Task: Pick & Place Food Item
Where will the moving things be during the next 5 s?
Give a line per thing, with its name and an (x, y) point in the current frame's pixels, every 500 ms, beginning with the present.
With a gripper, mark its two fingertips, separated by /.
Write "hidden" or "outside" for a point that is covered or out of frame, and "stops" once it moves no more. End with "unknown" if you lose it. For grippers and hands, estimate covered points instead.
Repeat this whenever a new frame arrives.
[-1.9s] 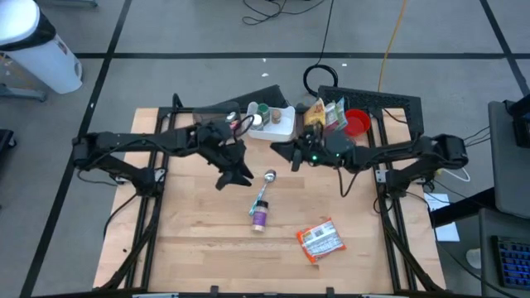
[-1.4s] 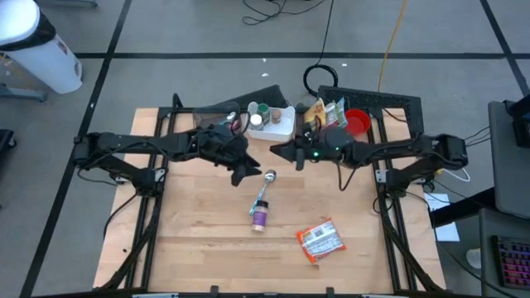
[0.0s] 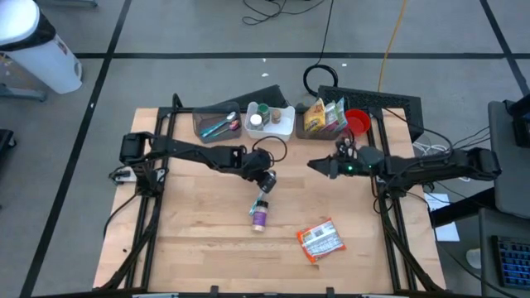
spoon with light blue handle: (263, 192) (263, 192) (263, 192) (263, 192) (261, 191) (259, 191) (270, 180) (292, 154) (306, 152) (315, 165) (315, 169)
robot's left gripper: (264, 174)/(270, 180) (265, 174)/(271, 179) (264, 182)/(271, 187) (263, 180)/(270, 185) (262, 182)/(269, 187) (263, 187)/(264, 187) (275, 174)/(276, 175) (298, 130)/(299, 130) (310, 138)/(310, 138) (321, 154)/(320, 154) (321, 160)/(321, 160)
robot's right gripper: (307, 164)/(308, 162) (308, 163)/(309, 161) (308, 164)/(309, 162) (308, 164)/(309, 163) (308, 164)/(309, 163) (308, 164)/(309, 163) (308, 167)/(309, 165) (312, 172)/(309, 168) (320, 171)/(314, 166) (314, 174)/(305, 169) (315, 178)/(307, 174)

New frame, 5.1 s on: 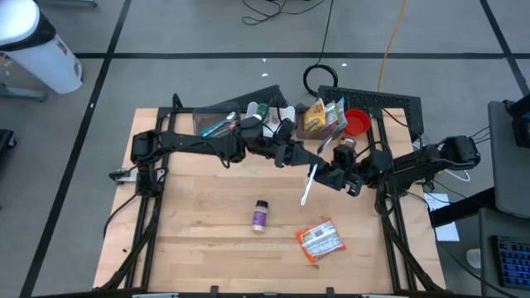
spoon with light blue handle: (315, 170) (314, 172) (314, 171) (315, 170) (317, 150) (320, 130) (319, 116) (316, 105) stops
robot's left gripper: (321, 161)/(321, 161) (321, 164)/(321, 165) (319, 162)/(319, 162) (318, 151)/(317, 153) (313, 145)/(309, 148) (295, 120)/(298, 128) (291, 113)/(294, 124) (298, 119)/(300, 130) (292, 110)/(295, 120) (292, 110)/(293, 114) (293, 112)/(294, 114)
robot's right gripper: (315, 178)/(308, 175) (311, 177)/(310, 176) (311, 176)/(310, 176) (311, 174)/(310, 174) (311, 153)/(311, 152) (311, 132)/(311, 132) (316, 114)/(316, 114) (310, 105)/(310, 105) stops

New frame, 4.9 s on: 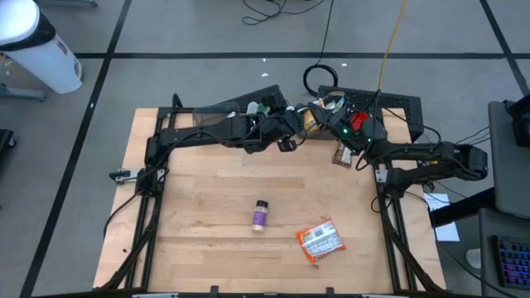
spoon with light blue handle: (316, 103) (316, 103) (313, 101) (301, 94) (293, 107) (291, 116) stops
robot's left gripper: (292, 111)/(293, 114) (293, 112)/(294, 115) (292, 108)/(293, 111) (280, 100)/(281, 102) (271, 117)/(272, 119) (269, 127)/(270, 129) (268, 128)/(269, 130) (266, 133)/(268, 137) (270, 119)/(271, 125) (271, 121)/(271, 127) (273, 115)/(273, 121)
robot's right gripper: (308, 104)/(307, 104) (307, 105)/(307, 105) (306, 106)/(306, 107) (306, 111)/(304, 109) (304, 123)/(302, 118) (316, 113)/(315, 107) (316, 112)/(315, 110) (313, 112)/(313, 112) (311, 115)/(311, 115) (310, 116)/(310, 116) (306, 115)/(306, 115)

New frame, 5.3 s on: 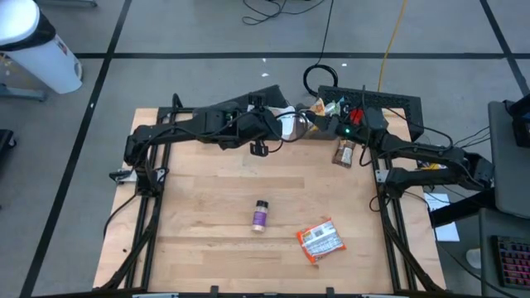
spoon with light blue handle: (294, 118) (295, 118) (297, 118) (295, 116) (282, 106) (268, 95) (254, 87) (237, 97) (223, 115) (219, 115) (218, 117)
robot's left gripper: (273, 115)/(273, 120) (277, 115)/(277, 121) (278, 113)/(279, 117) (279, 116)/(279, 118) (279, 115)/(279, 117) (270, 107)/(270, 108) (245, 85)/(246, 86) (237, 107)/(238, 108) (218, 122)/(219, 123) stops
robot's right gripper: (306, 114)/(306, 114) (305, 116)/(305, 116) (304, 117)/(304, 117) (304, 117)/(304, 117) (305, 116)/(305, 115) (309, 110)/(309, 109) (316, 106)/(316, 105) (315, 112)/(315, 112) (310, 118)/(312, 118) (305, 115)/(308, 116) (307, 111)/(309, 112)

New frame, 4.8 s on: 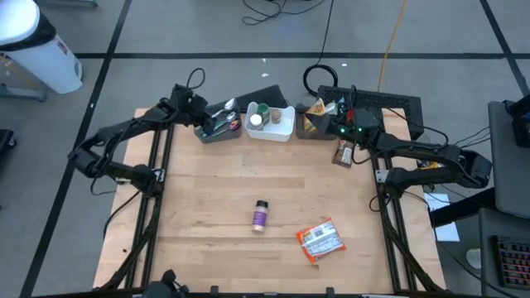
spoon with light blue handle: (218, 114) (219, 120) (219, 124) stops
robot's left gripper: (216, 119)/(217, 120) (217, 124)/(218, 124) (217, 128)/(218, 129) (218, 129)/(218, 129) (217, 126)/(220, 129) (219, 83)/(225, 87) (204, 59)/(209, 65) (214, 119)/(217, 124) (252, 155)/(250, 159) (269, 163)/(266, 165) (266, 204)/(266, 209)
robot's right gripper: (305, 113)/(308, 114) (308, 110)/(311, 110) (306, 112)/(309, 112) (306, 112)/(309, 112) (306, 112)/(309, 112) (307, 112)/(309, 112) (304, 117)/(306, 117) (302, 121)/(305, 122) (291, 144)/(294, 143) (293, 196)/(292, 193) (309, 220)/(308, 215)

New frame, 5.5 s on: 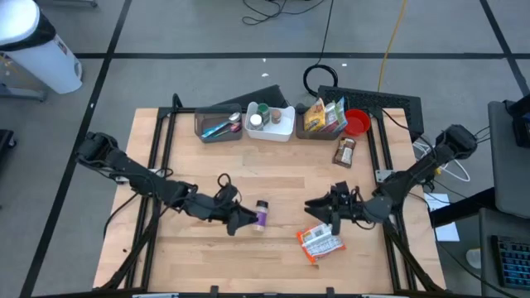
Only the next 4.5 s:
robot's left gripper: (257, 216)/(259, 220) (265, 189)/(267, 193) (264, 179)/(267, 183) (263, 184)/(268, 188) (258, 205)/(264, 207) (251, 216)/(261, 220) (252, 222)/(265, 225) (251, 224)/(263, 227) stops
robot's right gripper: (304, 209)/(305, 204) (296, 177)/(299, 174) (295, 169)/(299, 166) (291, 182)/(293, 178) (293, 202)/(293, 198) (299, 217)/(298, 212) (301, 222)/(301, 216) stops

